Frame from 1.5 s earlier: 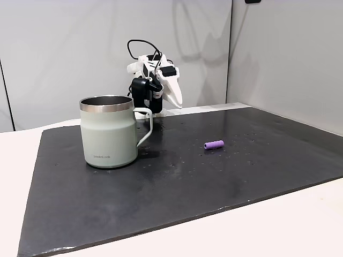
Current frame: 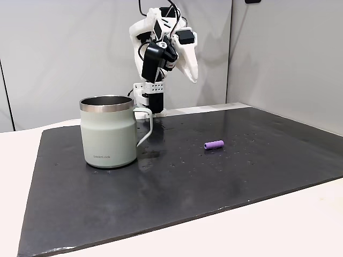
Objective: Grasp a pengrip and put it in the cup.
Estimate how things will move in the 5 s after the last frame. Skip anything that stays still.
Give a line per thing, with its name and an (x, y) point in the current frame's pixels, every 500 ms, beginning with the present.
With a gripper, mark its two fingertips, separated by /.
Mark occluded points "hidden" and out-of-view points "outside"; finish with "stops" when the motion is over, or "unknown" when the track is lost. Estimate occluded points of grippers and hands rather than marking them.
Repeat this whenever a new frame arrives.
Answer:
purple pen grip: (214, 145) (214, 145) (214, 145) (214, 145) (214, 145) (212, 137) (207, 97) (202, 57) (153, 52) (113, 47) (99, 49)
white robot gripper: (196, 80)/(195, 83) (209, 104)/(202, 105) (219, 128)/(208, 126) (217, 145)/(208, 142) (214, 148)/(209, 145) (212, 139)/(209, 137) (207, 99)/(203, 97) (201, 58)/(197, 57) (152, 52)/(152, 52) (110, 47)/(114, 48) (96, 49)/(100, 50)

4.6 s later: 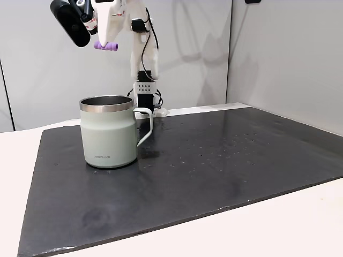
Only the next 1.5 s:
purple pen grip: (106, 46) (97, 50) hidden hidden
white robot gripper: (103, 46)/(107, 47) (94, 50)/(99, 51) (90, 24)/(103, 57) (94, 9)/(107, 43)

